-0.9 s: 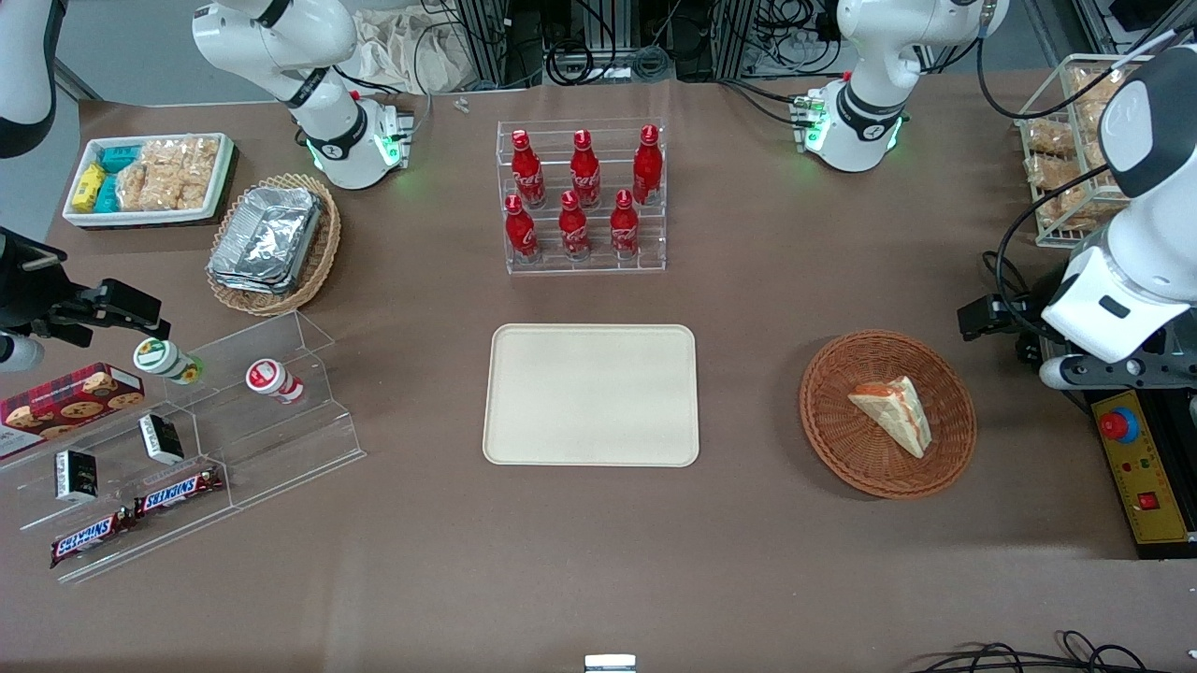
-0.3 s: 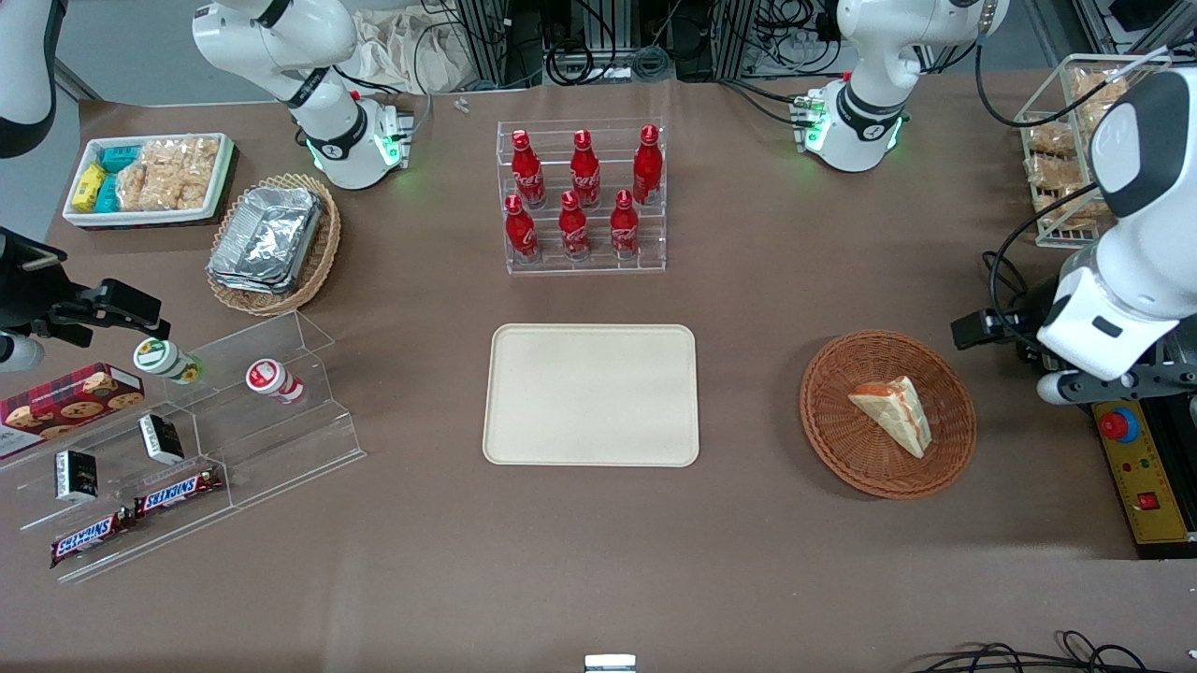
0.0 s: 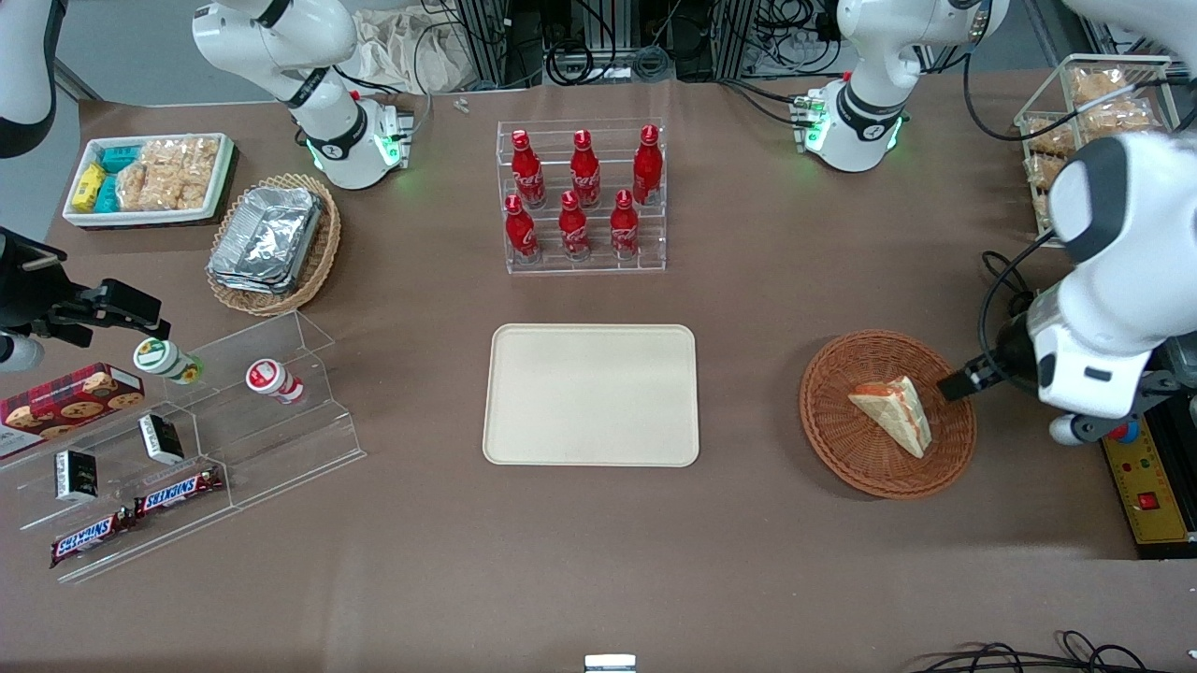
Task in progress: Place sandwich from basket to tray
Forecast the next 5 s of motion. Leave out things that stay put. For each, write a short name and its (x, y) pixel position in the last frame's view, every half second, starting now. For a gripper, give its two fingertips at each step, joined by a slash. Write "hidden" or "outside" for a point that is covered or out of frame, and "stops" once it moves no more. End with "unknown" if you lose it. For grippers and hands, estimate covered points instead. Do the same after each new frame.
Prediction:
wrapped triangular sandwich: (896, 411) (896, 411) (896, 411) (896, 411) (897, 415) (922, 413) (902, 385) (771, 393) hidden hidden hidden
gripper: (949, 403)/(1002, 370) (909, 426)/(946, 388) (899, 428)/(934, 391) (892, 423)/(925, 387) (894, 422)/(907, 402) (918, 423)/(927, 410) (934, 379)/(945, 370) (770, 381)/(783, 379) (665, 396)/(677, 396) (659, 399)/(669, 399) (645, 401)/(679, 401)

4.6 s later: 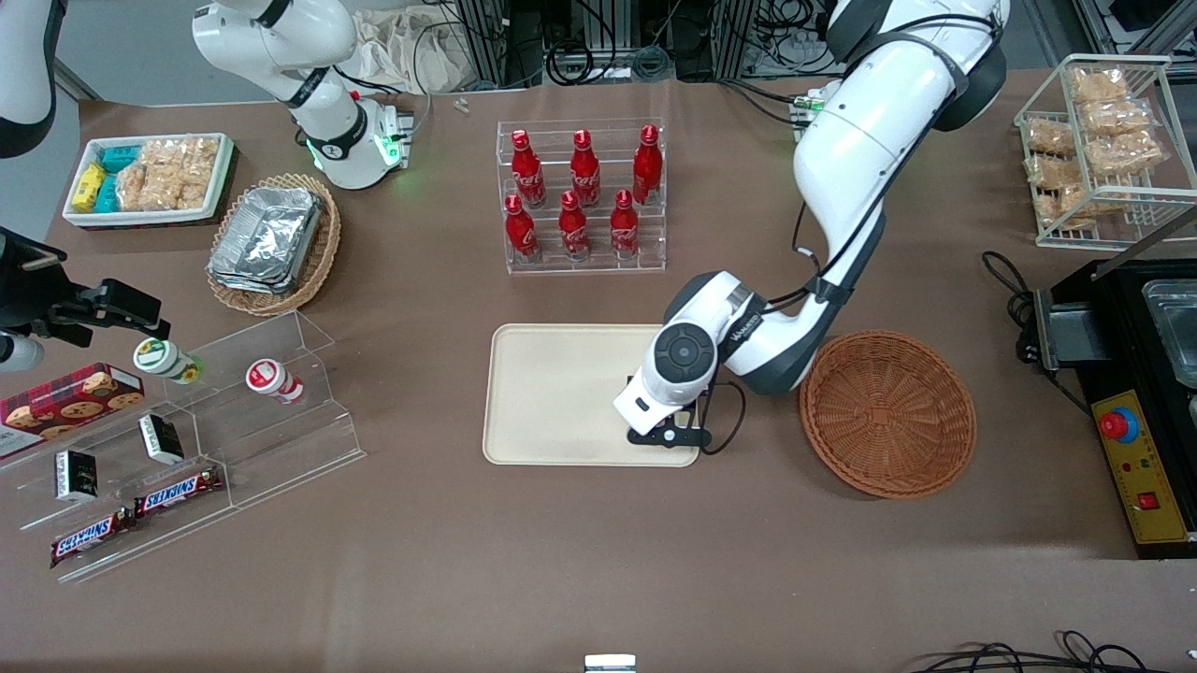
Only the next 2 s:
gripper: (658, 399)/(669, 400) (641, 405)/(684, 404) (692, 434)/(751, 422) (779, 404)/(844, 388) (917, 345)/(987, 330)

